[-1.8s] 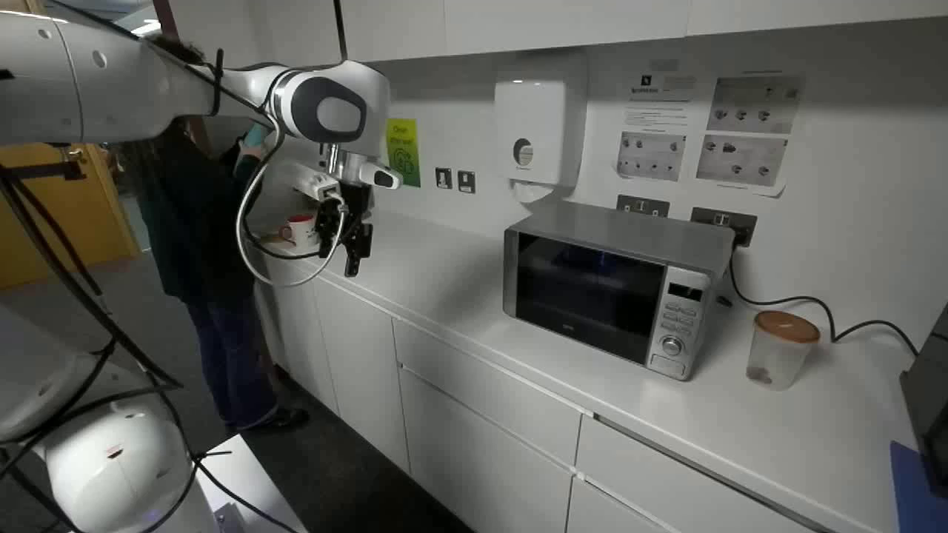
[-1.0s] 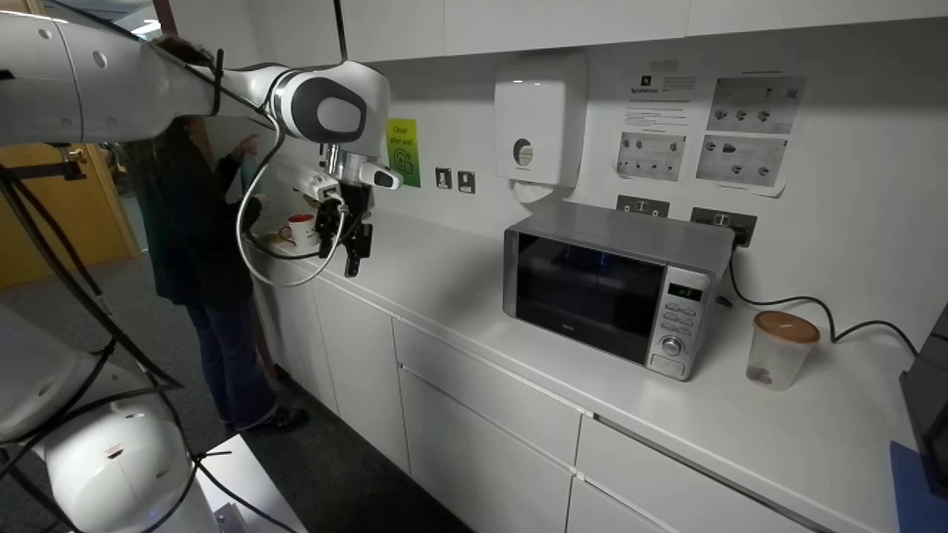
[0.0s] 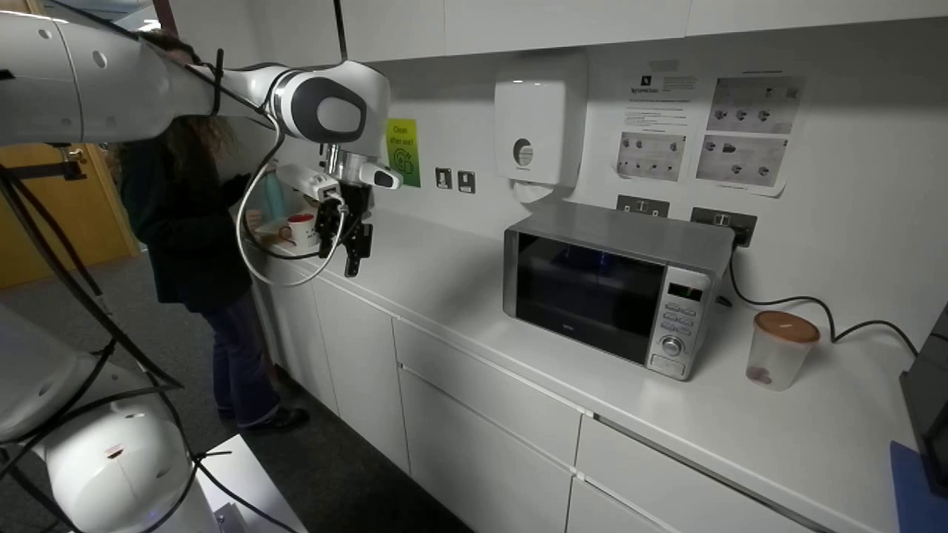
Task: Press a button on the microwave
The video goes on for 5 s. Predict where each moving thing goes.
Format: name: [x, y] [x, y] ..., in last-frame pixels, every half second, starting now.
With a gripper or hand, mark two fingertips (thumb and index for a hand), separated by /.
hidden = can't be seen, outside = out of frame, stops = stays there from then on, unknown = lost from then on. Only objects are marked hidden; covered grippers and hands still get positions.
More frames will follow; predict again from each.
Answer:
human hand on the left: [262, 213]/[271, 219] [209, 217]/[221, 226] [157, 220]/[171, 232] [123, 222]/[139, 235] [129, 220]/[141, 229] [128, 216]/[138, 223] [99, 199]/[111, 214] [72, 185]/[85, 207] [67, 207]/[65, 221] [61, 228]/[45, 234] [55, 230]/[36, 238]
human hand on the right: [267, 172]/[275, 166] [202, 193]/[203, 192] [138, 215]/[130, 218] [95, 230]/[81, 235] outside outside outside [142, 221]/[129, 221] stops
gripper: [352, 277]/[327, 260] [352, 277]/[327, 260] [352, 277]/[327, 260] [352, 277]/[327, 260] [352, 277]/[327, 260] [352, 271]/[328, 252] [399, 256]/[383, 232] [433, 259]/[426, 231] [434, 259]/[427, 231] [443, 256]/[436, 226] [495, 255]/[490, 216]

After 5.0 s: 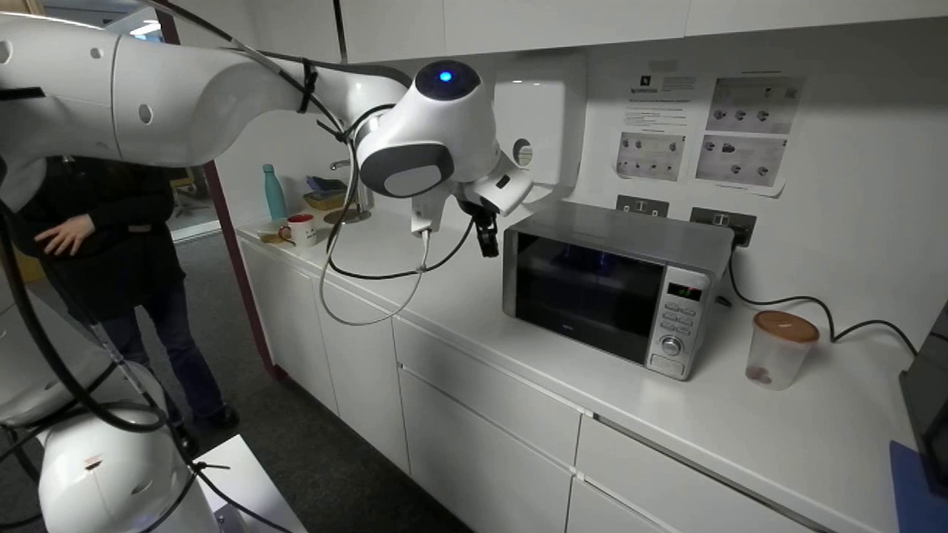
gripper: [495, 255]/[490, 216] [544, 254]/[535, 210] [545, 261]/[537, 216] [545, 260]/[538, 215] [597, 276]/[603, 224] [634, 303]/[639, 253] [622, 308]/[625, 261] [615, 312]/[621, 266] [624, 324]/[633, 278] [661, 358]/[678, 312] [668, 357]/[677, 333]

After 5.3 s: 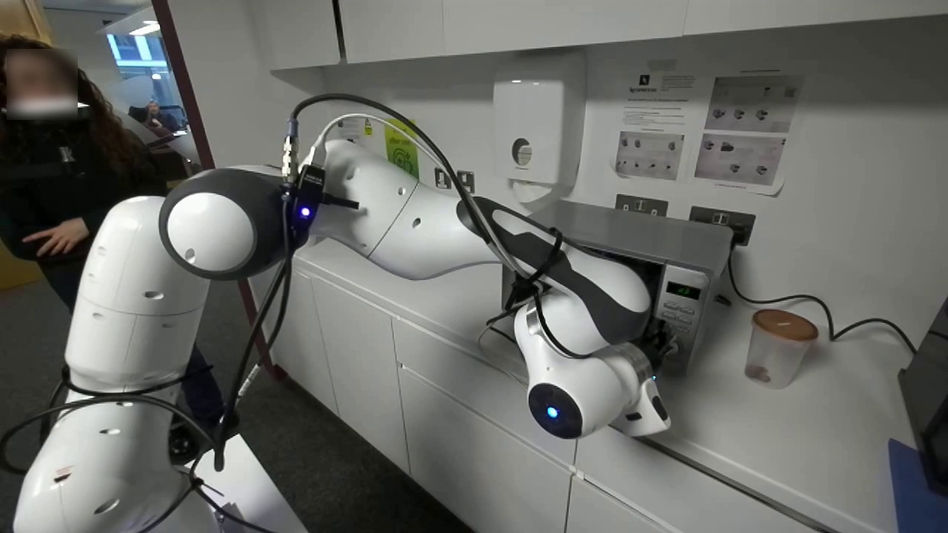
human hand on the left: [49, 230]/[24, 240] [49, 230]/[24, 240] [49, 230]/[24, 240] [49, 230]/[24, 240] [49, 229]/[24, 240] [50, 227]/[26, 237] [66, 207]/[45, 218] [70, 197]/[44, 198] outside outside outside
gripper: [664, 348]/[667, 339] [670, 326]/[670, 326] [670, 327]/[670, 327] [663, 323]/[663, 323] [664, 321]/[664, 321] [666, 321]/[666, 321] [666, 324]/[666, 324] [666, 323]/[666, 323] [666, 322]/[666, 322] [677, 344]/[677, 344] [650, 406]/[650, 406]

